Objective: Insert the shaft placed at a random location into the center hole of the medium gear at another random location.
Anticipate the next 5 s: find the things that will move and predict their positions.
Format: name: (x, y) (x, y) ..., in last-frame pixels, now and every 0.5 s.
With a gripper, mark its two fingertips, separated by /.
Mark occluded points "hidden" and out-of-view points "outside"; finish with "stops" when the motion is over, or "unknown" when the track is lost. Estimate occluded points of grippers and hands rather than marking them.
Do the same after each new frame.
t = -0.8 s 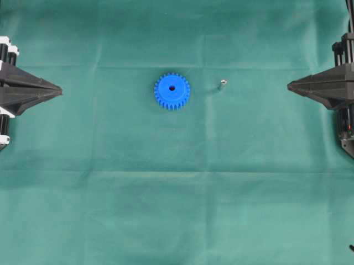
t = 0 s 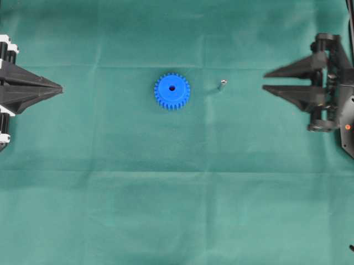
small metal shaft: (222, 85) (222, 85) (222, 85) (222, 85) (221, 85) (221, 79) (220, 76) (199, 78) (187, 79) (179, 80) (171, 82)
right gripper: (264, 76)/(262, 87) (245, 73)/(240, 90) (225, 70)/(218, 94) (222, 74)/(217, 89) (219, 78)/(217, 84) (218, 71)/(217, 78) (218, 69)/(216, 75) (196, 70)/(194, 77) (183, 71)/(182, 78) (175, 73)/(173, 80) (167, 74)/(165, 81)

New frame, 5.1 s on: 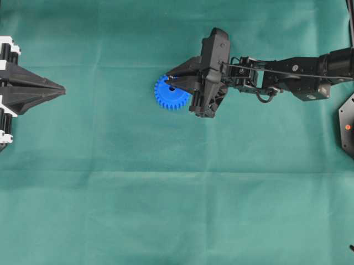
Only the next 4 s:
small metal shaft: (170, 82) (170, 78) (171, 76) (169, 84) (170, 87) stops
right gripper: (166, 74)/(164, 81) (166, 71)/(164, 78) (165, 69)/(164, 76) (165, 77)/(163, 84) (165, 80)/(164, 87) (166, 81)/(164, 88) (166, 82)/(165, 89) (168, 75)/(165, 89) (171, 64)/(165, 89)

